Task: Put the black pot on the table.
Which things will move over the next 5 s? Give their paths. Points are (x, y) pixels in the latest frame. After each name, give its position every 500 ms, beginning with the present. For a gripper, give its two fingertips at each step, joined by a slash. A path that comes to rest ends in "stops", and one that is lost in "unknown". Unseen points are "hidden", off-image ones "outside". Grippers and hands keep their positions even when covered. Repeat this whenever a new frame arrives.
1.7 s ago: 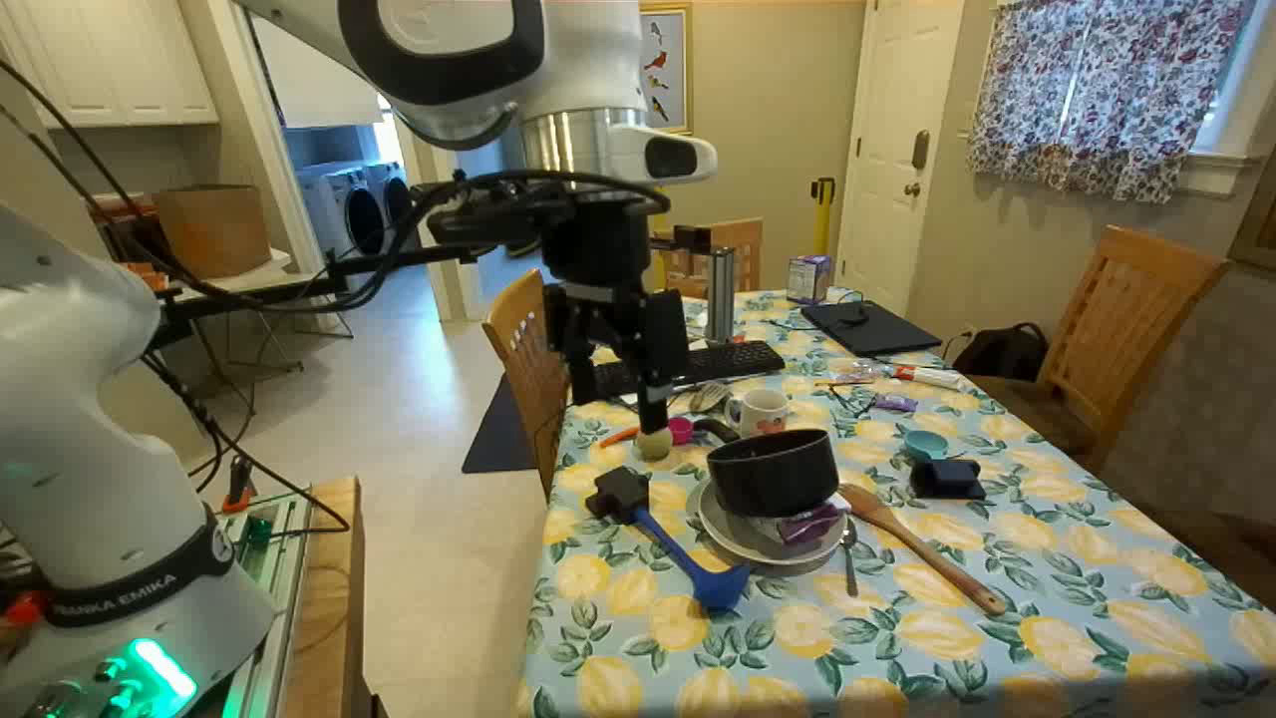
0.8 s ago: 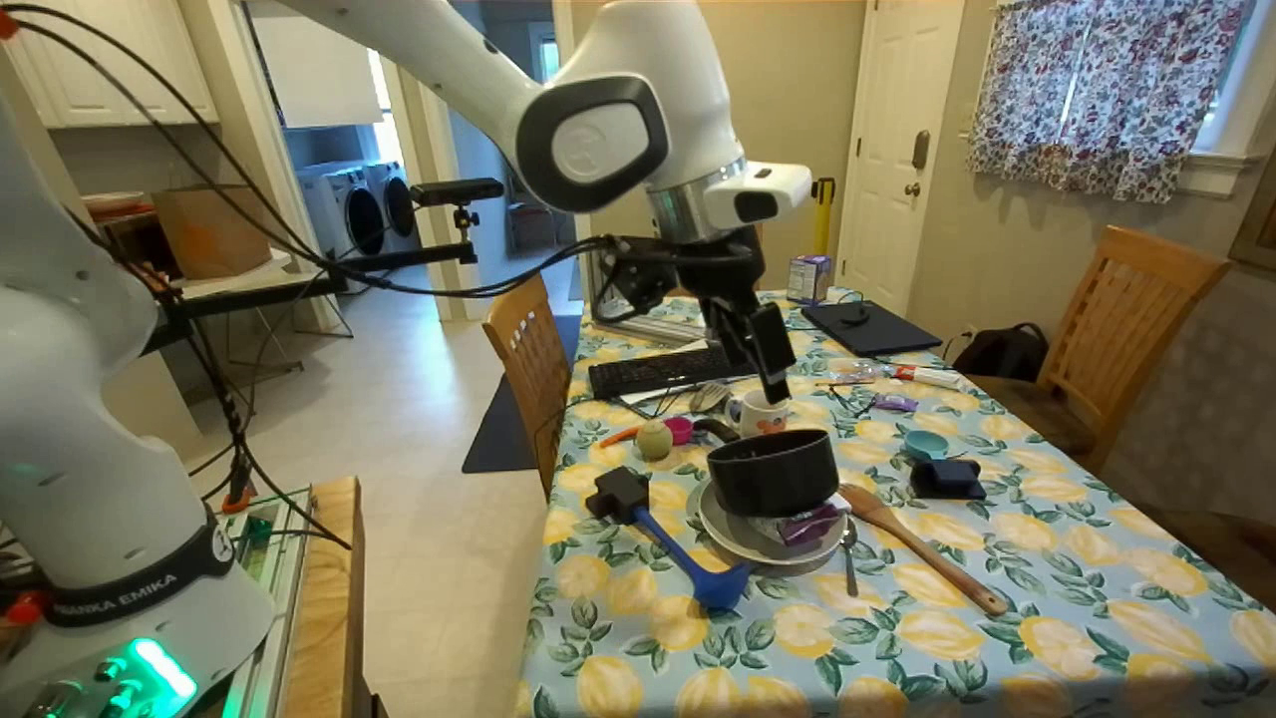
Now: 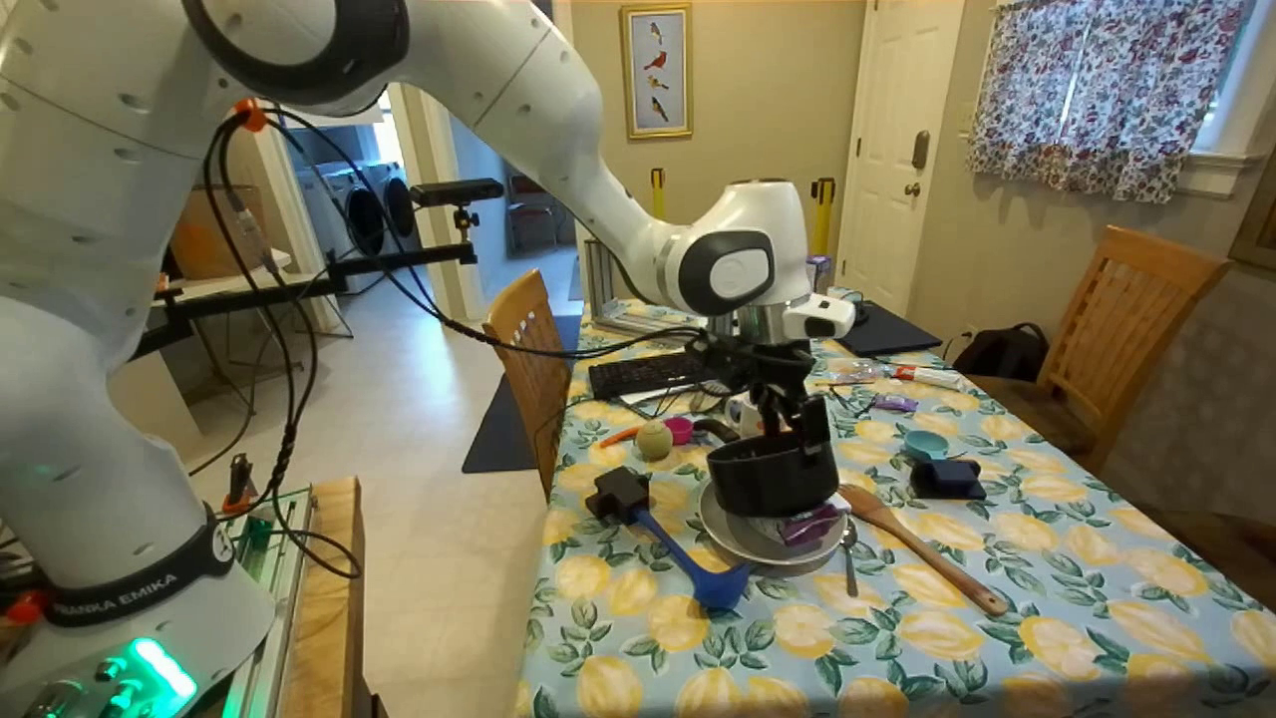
black pot: (770, 471) (770, 471) (770, 471) (770, 471) (770, 471) (770, 471) (751, 463) (732, 438) (723, 398) (738, 399) (757, 406)
yellow-green ball: (654, 441) (654, 441) (654, 441) (654, 441) (654, 441) (654, 441) (624, 453) (560, 532) (474, 680) hidden hidden
small pink cup: (678, 431) (678, 431) (678, 431) (678, 431) (678, 431) (678, 431) (632, 432) (596, 433) hidden hidden hidden
gripper: (810, 466)/(776, 438) (806, 488)/(773, 458) (806, 462)/(773, 437) (824, 457)/(788, 439) (802, 468)/(769, 451) (794, 492)/(771, 478) (789, 487)/(783, 484) (771, 431)/(767, 430) (756, 413)/(753, 411) (762, 435)/(761, 432) (763, 442)/(762, 439)

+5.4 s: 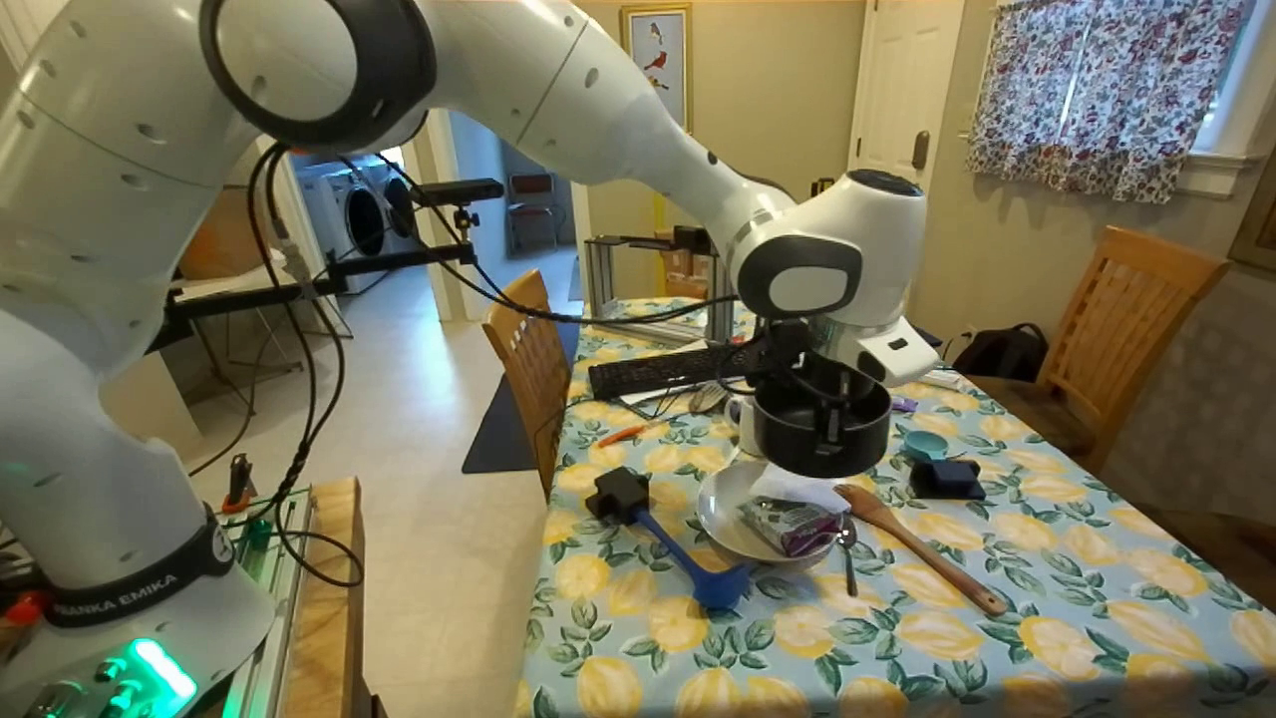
black pot: (819, 425) (890, 463) (959, 492) (995, 501) (972, 489) (918, 466) (876, 426) (869, 419) (865, 421) (859, 422) (852, 423)
gripper: (820, 463)/(820, 459) (873, 508)/(875, 504) (902, 527)/(904, 523) (977, 544)/(979, 540) (942, 529)/(943, 525) (918, 518)/(918, 514) (877, 456)/(876, 452) (882, 447)/(881, 444) (889, 463)/(888, 460) (869, 449)/(868, 446) (857, 452)/(856, 449)

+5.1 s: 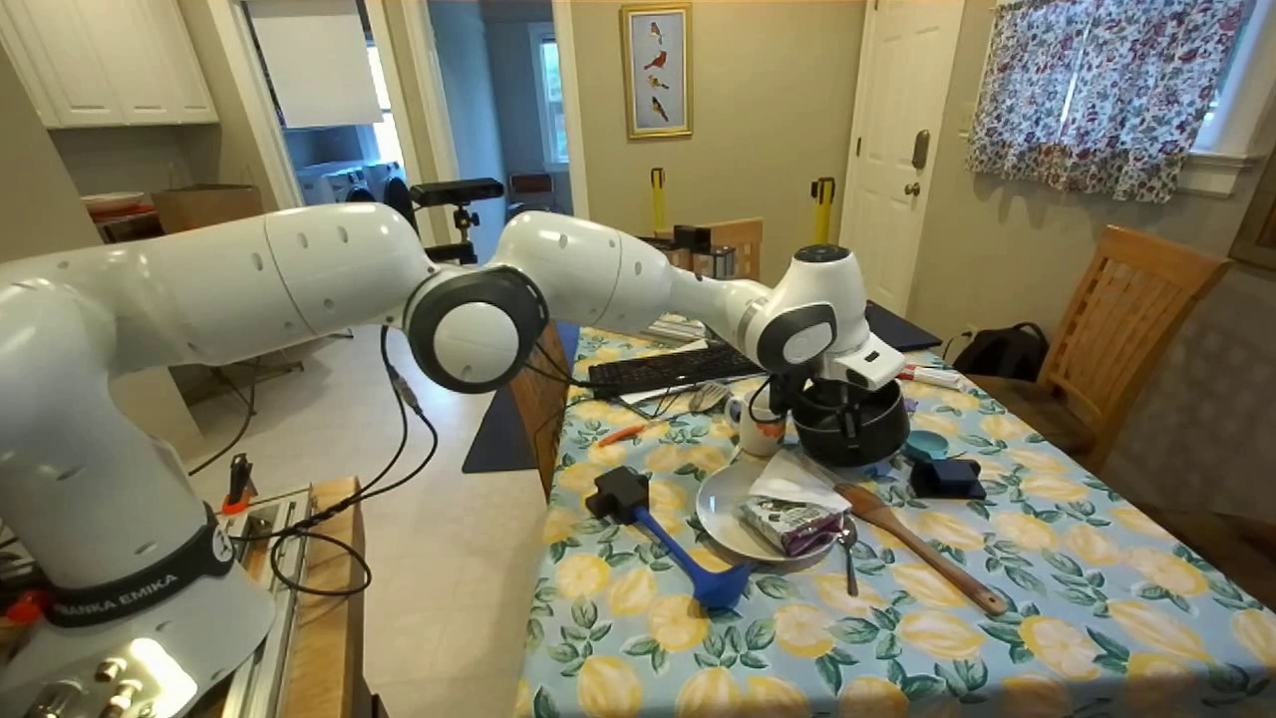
gripper: (856, 453)/(855, 450) (848, 453)/(847, 443) (854, 448)/(850, 418) (923, 415)/(922, 378) (956, 458)/(966, 427) (939, 474)/(959, 442) (898, 524)/(930, 490) (883, 517)/(919, 485) (859, 502)/(901, 473) (863, 513)/(908, 486) (844, 525)/(883, 498)

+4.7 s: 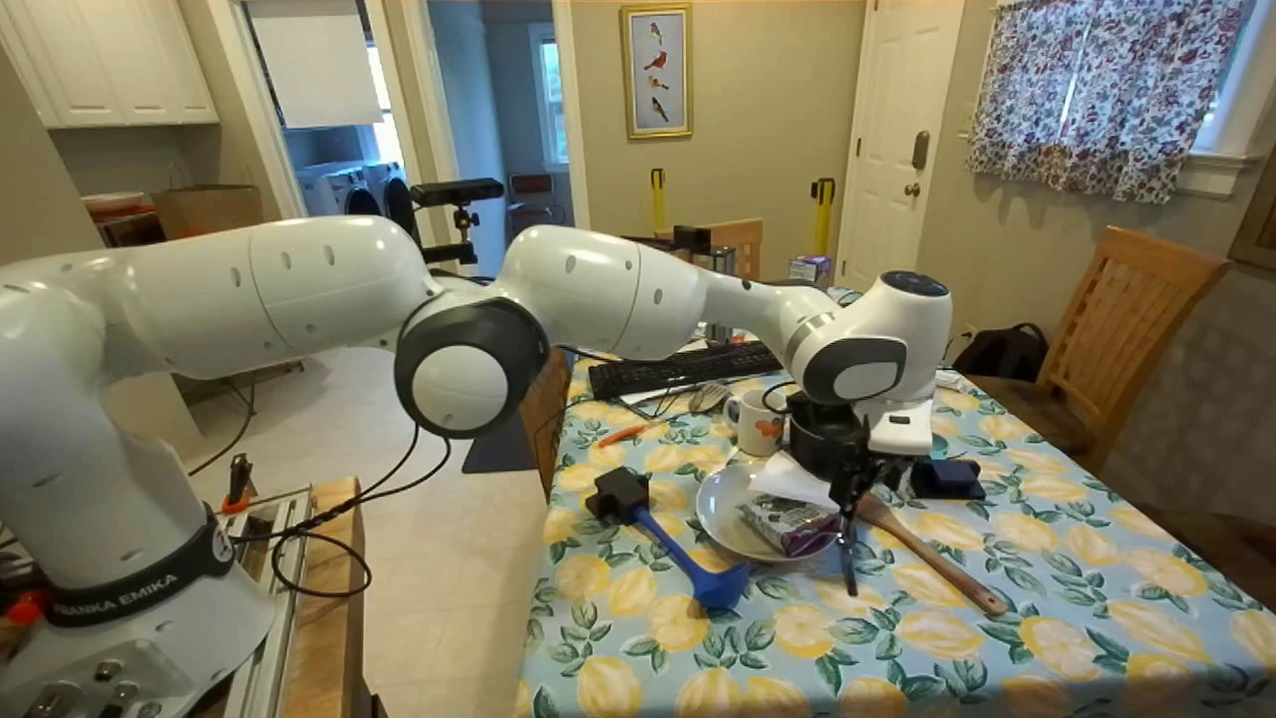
gripper: (850, 518)/(891, 491) (852, 525)/(890, 496) (865, 537)/(885, 501) (872, 538)/(889, 500) (877, 528)/(896, 489) (869, 550)/(896, 512) (868, 554)/(898, 517) (863, 549)/(896, 514) (881, 535)/(913, 497) (880, 536)/(912, 499) (859, 540)/(893, 508)

